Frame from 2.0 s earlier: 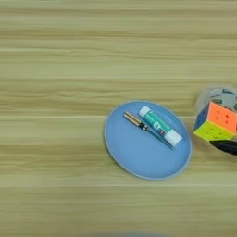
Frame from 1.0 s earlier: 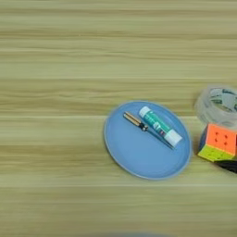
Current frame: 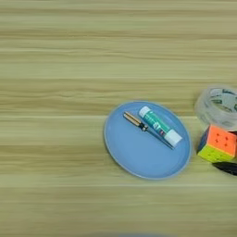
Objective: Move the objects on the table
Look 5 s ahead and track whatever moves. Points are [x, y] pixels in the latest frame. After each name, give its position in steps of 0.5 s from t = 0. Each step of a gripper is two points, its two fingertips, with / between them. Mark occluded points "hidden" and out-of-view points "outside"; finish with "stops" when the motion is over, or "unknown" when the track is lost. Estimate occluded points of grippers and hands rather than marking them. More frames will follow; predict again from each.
green and white glue stick: [160, 126] [160, 126] [160, 126] [160, 126] [160, 126] [160, 126] [160, 126] [158, 124] [156, 123] [154, 110] [147, 110]
black two-finger gripper: [212, 164]/[223, 132] [205, 150]/[213, 116] [193, 137]/[199, 101] [164, 131]/[176, 97] [156, 135]/[170, 106] [155, 141]/[168, 117] [154, 143]/[166, 123] [154, 139]/[165, 123] [155, 135]/[164, 122] [153, 122]/[163, 110] [146, 124]/[155, 109]

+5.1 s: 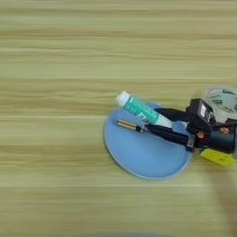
green and white glue stick: [145, 111] [156, 149] [175, 163] [195, 177] [207, 185] stops
black two-finger gripper: [144, 126]/[153, 110] [161, 162]/[161, 141] [182, 176]/[181, 155] [202, 190]/[200, 169] [214, 199]/[210, 177] [205, 191]/[202, 165] [188, 168]/[191, 138] [171, 146]/[179, 112] [160, 140]/[169, 108] [151, 143]/[160, 119] [145, 143]/[151, 128]

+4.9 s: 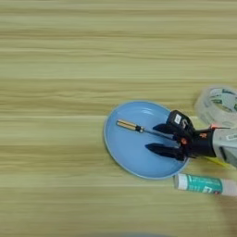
small gold-handled screwdriver: [145, 130] [145, 130] [145, 131] [144, 128] [139, 122] [145, 107] [164, 88] [170, 100] [171, 100] stops
black two-finger gripper: [145, 146]/[152, 129] [144, 137]/[148, 127] [144, 134]/[145, 130] [142, 130]/[143, 127] [136, 124]/[137, 121] [143, 109]/[144, 106] [164, 91]/[165, 88] [170, 103]/[172, 100] [171, 103]/[172, 100] [171, 103]/[172, 100] [169, 106]/[173, 99]

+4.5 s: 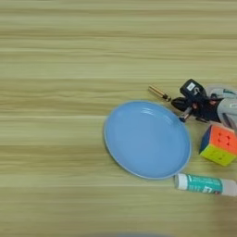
black two-finger gripper: [171, 103]/[172, 100] [169, 106]/[173, 99] [167, 108]/[174, 99] [163, 90]/[177, 74] [167, 72]/[187, 49] [182, 70]/[204, 42] [201, 92]/[215, 58] [211, 127]/[218, 90] [212, 146]/[218, 111] [212, 151]/[219, 119] [213, 155]/[219, 126]

